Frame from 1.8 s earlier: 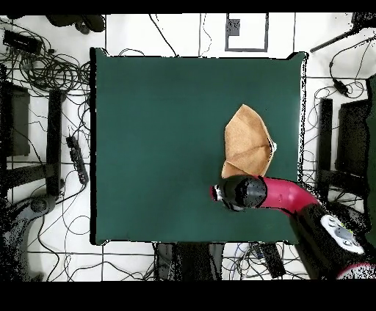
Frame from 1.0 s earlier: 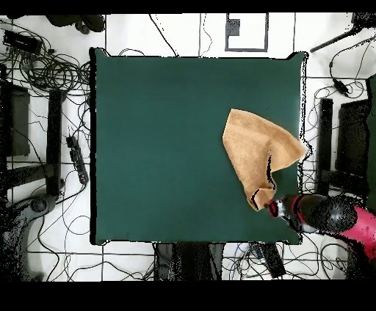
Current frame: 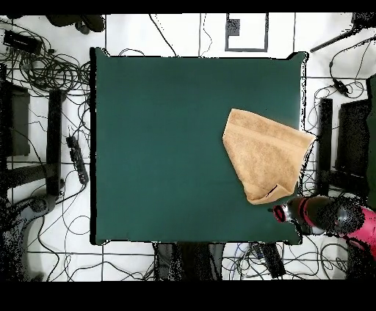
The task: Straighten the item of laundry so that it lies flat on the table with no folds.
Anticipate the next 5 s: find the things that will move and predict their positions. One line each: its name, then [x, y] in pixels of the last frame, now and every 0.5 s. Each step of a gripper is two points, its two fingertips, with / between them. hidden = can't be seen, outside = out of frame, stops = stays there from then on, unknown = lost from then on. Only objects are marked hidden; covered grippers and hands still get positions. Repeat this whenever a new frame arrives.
gripper: [270, 209]/[280, 206] [245, 191]/[255, 186] [230, 164]/[239, 158] [230, 159]/[239, 154] [230, 158]/[239, 154] [231, 157]/[240, 153] [235, 159]/[242, 154] [240, 164]/[244, 155] [246, 166]/[245, 156] [247, 166]/[246, 156] [239, 164]/[244, 156]

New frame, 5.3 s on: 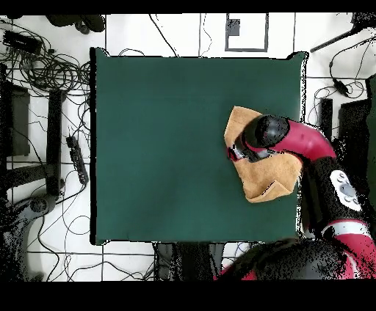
tan towel: [267, 151] [267, 151] [267, 151] [267, 151] [267, 151] [267, 151] [267, 151] [264, 152] [255, 153] [244, 153] [242, 153]
gripper: [229, 157]/[238, 152] [216, 141]/[227, 141] [221, 141]/[232, 141] [222, 141]/[233, 140] [222, 141]/[233, 140] [223, 141]/[233, 140] [230, 140]/[230, 140] [226, 141]/[226, 141] [217, 146]/[217, 146] [208, 150]/[208, 150] [206, 147]/[206, 147]

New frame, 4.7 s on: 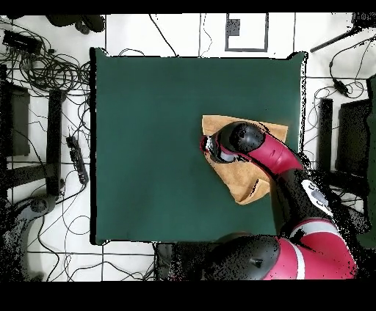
tan towel: [243, 153] [242, 153] [239, 153] [239, 152] [240, 152] [243, 154] [248, 157] [253, 160] [253, 161] [253, 163] [249, 164]
gripper: [207, 149]/[207, 149] [205, 145]/[205, 145] [202, 147]/[202, 147] [205, 144]/[205, 144] [211, 140]/[211, 140] [223, 149]/[223, 149] [250, 160]/[250, 160] [266, 168]/[266, 168] [264, 165]/[264, 165] [268, 161]/[268, 161] [265, 157]/[265, 157]

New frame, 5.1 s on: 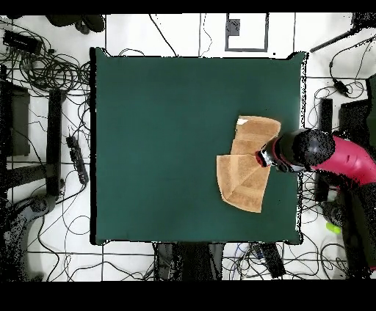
tan towel: [248, 164] [243, 159] [235, 148] [235, 143] [235, 141] [234, 141] [233, 140] stops
gripper: [262, 155]/[262, 155] [236, 135]/[236, 135] [221, 119]/[221, 119] [226, 115]/[226, 115] [226, 115]/[226, 115] [215, 114]/[215, 114] [204, 117]/[204, 117] [199, 117]/[199, 117] [190, 111]/[198, 115] [191, 111]/[199, 115] [196, 119]/[205, 123]

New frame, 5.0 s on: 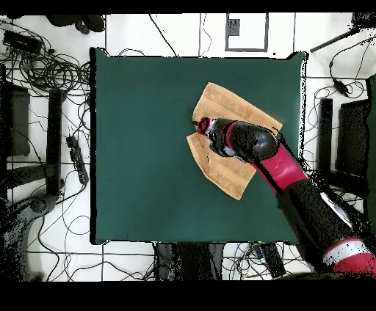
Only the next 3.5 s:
gripper: [198, 124]/[207, 127] [216, 134]/[225, 137] [222, 141]/[231, 143] [221, 143]/[231, 144] [222, 146]/[232, 145] [224, 152]/[232, 146] [228, 155]/[233, 147] [235, 158]/[234, 148]

